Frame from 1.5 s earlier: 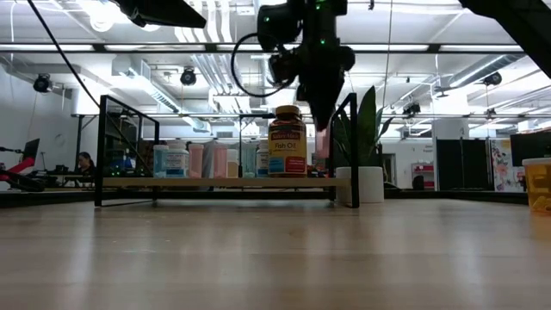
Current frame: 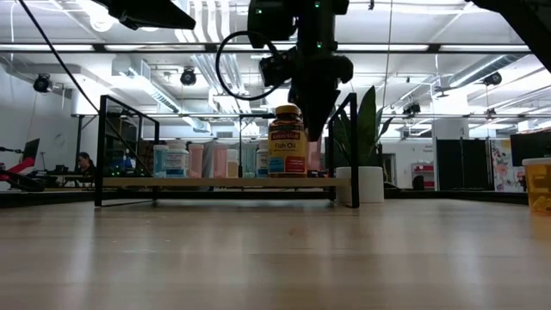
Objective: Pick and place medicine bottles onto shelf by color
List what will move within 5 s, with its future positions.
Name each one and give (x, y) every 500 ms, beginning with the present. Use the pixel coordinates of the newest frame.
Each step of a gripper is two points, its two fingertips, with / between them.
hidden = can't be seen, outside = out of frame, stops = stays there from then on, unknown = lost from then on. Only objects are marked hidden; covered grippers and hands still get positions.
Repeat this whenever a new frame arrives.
orange pill bottle with white cap: (543, 185) (543, 185) (543, 185) (543, 185) (543, 185) (543, 185) (544, 185) (529, 184) (459, 174) (364, 162) (322, 174)
robot's left gripper: (194, 25)/(194, 24) (193, 25)/(193, 25) (194, 25)/(194, 25) (194, 23)/(194, 23) (221, 9)/(221, 9) (227, 3)/(227, 3) (227, 4)/(228, 4) (227, 8)/(227, 7) (227, 6)/(227, 6) outside outside
robot's right gripper: (314, 142)/(311, 142) (313, 143)/(310, 143) (311, 146)/(307, 144) (311, 127)/(308, 126) (367, 50)/(362, 57) (485, 114)/(492, 120) (527, 150)/(543, 146) (533, 174)/(545, 168) (452, 157)/(460, 166) (337, 154)/(335, 155) (294, 189)/(287, 183)

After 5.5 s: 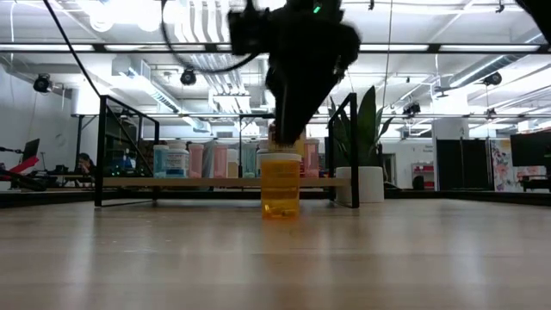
orange pill bottle with white cap: (280, 186) (280, 186) (280, 186) (280, 186) (274, 182) (245, 159) (215, 137) (189, 123) (177, 137) (171, 149) (175, 155)
robot's left gripper: outside outside outside (286, 111)/(306, 105) (271, 148)/(288, 147) (272, 162)/(287, 166) (273, 157)/(284, 158) (177, 101)/(192, 100) (161, 129)/(177, 131) (162, 131)/(179, 133) (169, 135)/(186, 136)
robot's right gripper: (293, 155)/(283, 151) (330, 86)/(314, 87) (382, 43)/(366, 48) (397, 35)/(379, 40) (397, 37)/(380, 42) (398, 40)/(380, 46) stops

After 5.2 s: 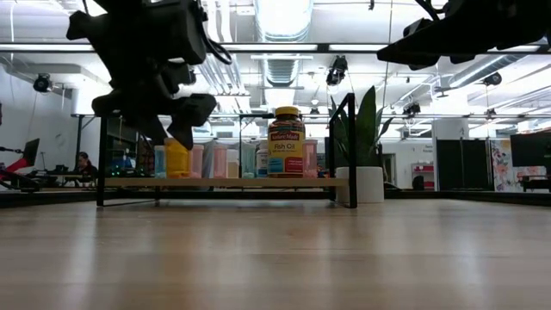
robot's left gripper: (169, 141)/(187, 144) (166, 141)/(188, 144) (172, 123)/(193, 126) (187, 121)/(189, 121) (175, 135)/(175, 135) (173, 137)/(173, 137) (193, 99)/(193, 99) (175, 17)/(175, 17) (150, 34)/(150, 34) (130, 60)/(130, 60) (94, 68)/(94, 68)
robot's right gripper: (399, 43)/(381, 49) (400, 46)/(382, 51) (400, 46)/(382, 52) (400, 46)/(382, 52) (400, 47)/(382, 53) (400, 47)/(382, 53) (405, 52)/(386, 55) (428, 24)/(408, 31) (432, 12)/(417, 16) (449, 18)/(434, 22) (459, 21)/(442, 26)

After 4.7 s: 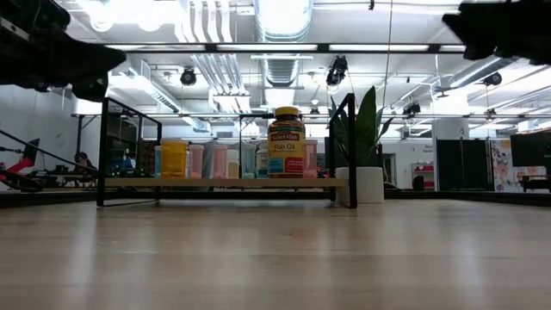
robot's left gripper: (126, 65)/(126, 65) (91, 77)/(91, 77) (97, 88)/(97, 88) (97, 96)/(97, 96) stops
robot's right gripper: (458, 15)/(442, 21) (459, 25)/(442, 29) (437, 83)/(429, 79) (436, 89)/(428, 84) stops

